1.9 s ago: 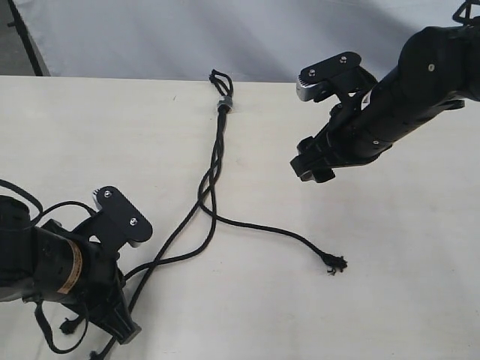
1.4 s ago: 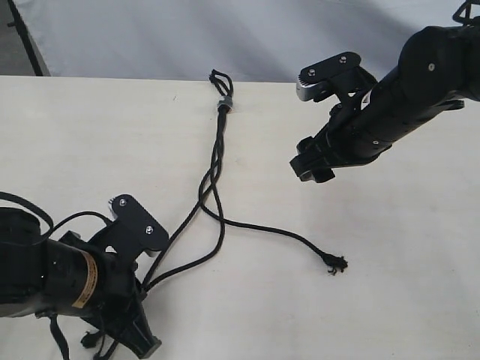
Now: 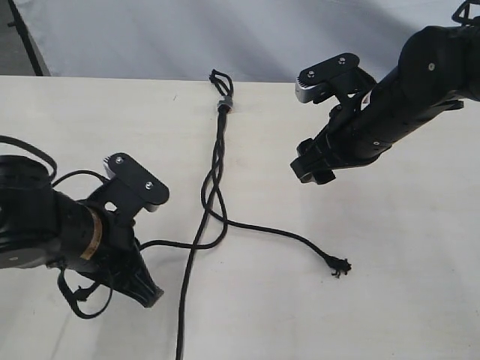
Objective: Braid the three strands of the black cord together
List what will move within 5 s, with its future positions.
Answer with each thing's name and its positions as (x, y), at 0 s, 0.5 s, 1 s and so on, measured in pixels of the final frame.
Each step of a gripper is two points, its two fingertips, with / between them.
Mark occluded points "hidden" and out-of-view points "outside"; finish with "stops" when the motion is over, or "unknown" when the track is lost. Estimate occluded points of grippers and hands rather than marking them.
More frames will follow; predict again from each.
robot's left gripper: (131, 256)/(133, 258) (111, 273)/(113, 275) (102, 260)/(131, 283) (43, 246)/(81, 257) (40, 259)/(79, 268) (41, 258)/(80, 268) (57, 266)/(83, 272) (66, 268)/(66, 269) (84, 295)/(84, 295) (81, 304)/(81, 304) (102, 315)/(102, 316)
robot's right gripper: (302, 177)/(342, 156) (301, 178)/(340, 157) (263, 197)/(302, 181) (121, 352)/(164, 301) (117, 358)/(160, 311) (167, 345)/(169, 342) (176, 350)/(177, 348) stops

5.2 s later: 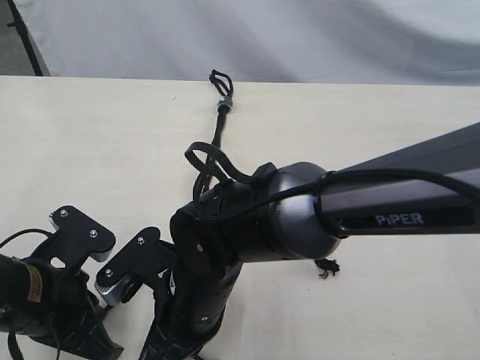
robot's right gripper: (179, 351)/(180, 349) (180, 352)/(181, 350) (184, 357)/(185, 355) outside outside outside outside outside (236, 262)/(269, 227) (263, 273)/(291, 245) (291, 276)/(292, 274)

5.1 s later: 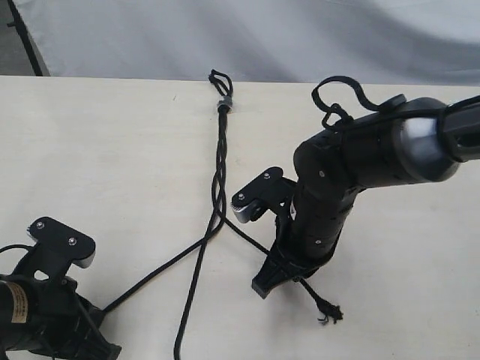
black three-strand cord: (216, 220) (213, 210) (212, 199) (214, 199) (219, 210) stops
robot's right gripper: (292, 274)/(293, 273) (292, 230)/(293, 228) (288, 159)/(289, 158) (309, 181)/(311, 180) (320, 253)/(321, 252) (300, 270)/(337, 241) (180, 328)/(204, 296) outside/(163, 330) outside (264, 243)/(264, 242) (305, 198)/(306, 197)

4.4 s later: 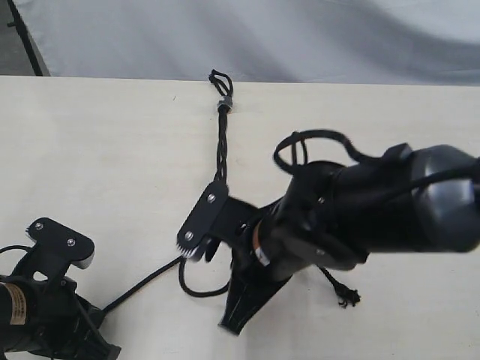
black three-strand cord: (221, 211) (220, 211) (219, 211) (211, 218) (211, 214) (217, 214) (217, 216) (217, 216) (215, 216) (213, 218) (212, 219)
robot's left gripper: (100, 323)/(100, 323) (100, 323)/(100, 323) (100, 323)/(100, 323) (100, 323)/(100, 323) (100, 323)/(100, 323) (100, 323)/(100, 323) (101, 322)/(101, 322) (98, 321)/(103, 324) (84, 312)/(117, 332) (111, 249)/(146, 266) (207, 231)/(242, 251)
robot's right gripper: (246, 268)/(247, 267) (303, 192)/(304, 191) (316, 230)/(316, 230) (272, 300)/(272, 300) (256, 231)/(257, 230) (331, 197)/(332, 196) (331, 225)/(331, 224) (331, 230)/(332, 230) (317, 238)/(341, 222) (313, 183)/(353, 156) (388, 119)/(439, 104)

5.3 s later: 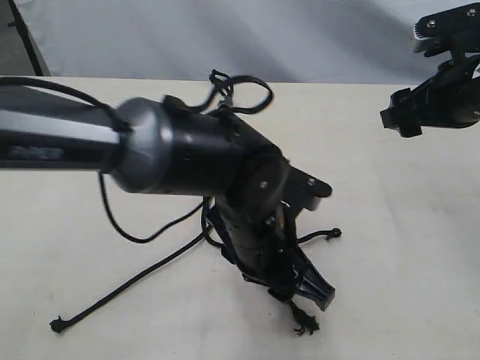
black three-strand cord: (212, 219) (212, 219) (193, 220) (168, 213) (161, 216) stops
robot's left gripper: (262, 273)/(294, 299) (272, 273)/(306, 296) (238, 289)/(266, 317) (206, 266)/(206, 267) (185, 284)/(185, 285) (192, 294)/(197, 303) (174, 205)/(209, 253) (158, 281)/(197, 323) (169, 294)/(202, 332) (185, 310)/(186, 312) (185, 310)/(186, 312)
robot's right gripper: (389, 123)/(439, 109) (388, 120)/(439, 107) (387, 119)/(438, 106) (387, 118)/(438, 105) (351, 133)/(397, 113) (350, 137)/(396, 118) (347, 140)/(393, 120) (263, 206)/(300, 174) (263, 261)/(297, 221) (247, 305)/(278, 260) (239, 292)/(259, 265)

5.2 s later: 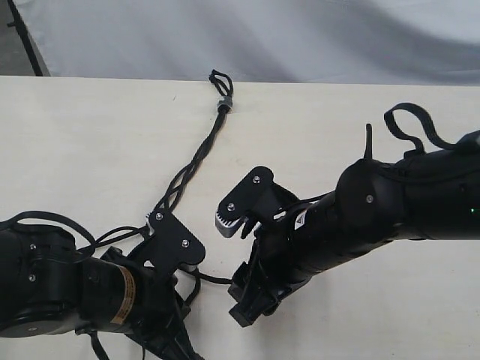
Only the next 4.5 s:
black three-strand cord: (165, 217) (167, 214) (175, 213) (184, 211) (187, 209) (188, 208) (190, 213) (191, 216) stops
robot's left gripper: (185, 310)/(186, 312) (188, 300)/(189, 302) (166, 310)/(167, 311) (139, 317)/(140, 318) (129, 313)/(131, 314) (135, 312)/(136, 314) (131, 310)/(141, 318) (118, 298)/(155, 330) (118, 298)/(155, 330) (122, 296)/(160, 328)
robot's right gripper: (234, 295)/(262, 258) (225, 299)/(252, 261) (243, 263)/(244, 262) (280, 233)/(281, 233) (292, 217)/(293, 216) (291, 216)/(292, 216) (291, 216)/(292, 216) (278, 218)/(304, 190) (273, 146)/(306, 122) (273, 146)/(306, 122)

